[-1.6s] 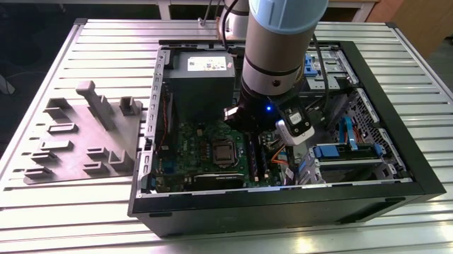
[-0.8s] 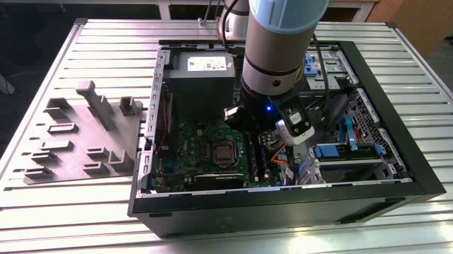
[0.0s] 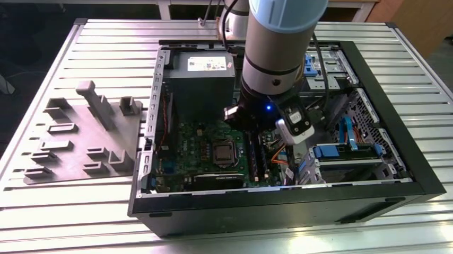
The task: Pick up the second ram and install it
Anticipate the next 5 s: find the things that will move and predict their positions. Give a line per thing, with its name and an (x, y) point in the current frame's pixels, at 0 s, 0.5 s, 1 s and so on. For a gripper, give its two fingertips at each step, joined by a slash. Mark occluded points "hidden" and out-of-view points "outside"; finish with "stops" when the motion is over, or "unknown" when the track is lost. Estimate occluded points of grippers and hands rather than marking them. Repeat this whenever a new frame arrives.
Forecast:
gripper: (252, 142)/(252, 142) (252, 141)/(251, 141) (251, 137)/(251, 137) (250, 134)/(250, 134) (250, 131)/(250, 131) (249, 128)/(249, 128) stops

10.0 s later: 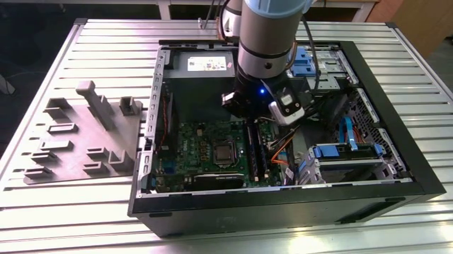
gripper: (248, 129)/(248, 129) (249, 135)/(249, 135) (250, 142)/(250, 142) (251, 148)/(251, 148) (252, 153)/(252, 153) (252, 154)/(252, 154) (252, 155)/(252, 155) (252, 155)/(252, 155) (252, 157)/(252, 157) stops

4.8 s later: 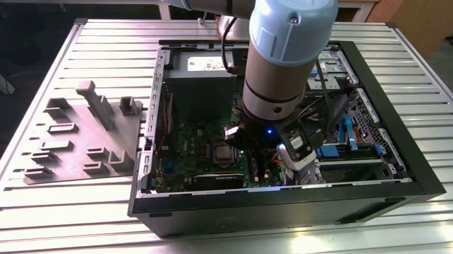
gripper: (252, 159)/(252, 159) (252, 159)/(252, 159) (252, 159)/(252, 159) (252, 159)/(252, 159) (252, 159)/(252, 159) (253, 155)/(253, 155) (254, 153)/(254, 153) (254, 151)/(254, 151) (253, 146)/(253, 146) (253, 144)/(252, 144) (253, 142)/(253, 142)

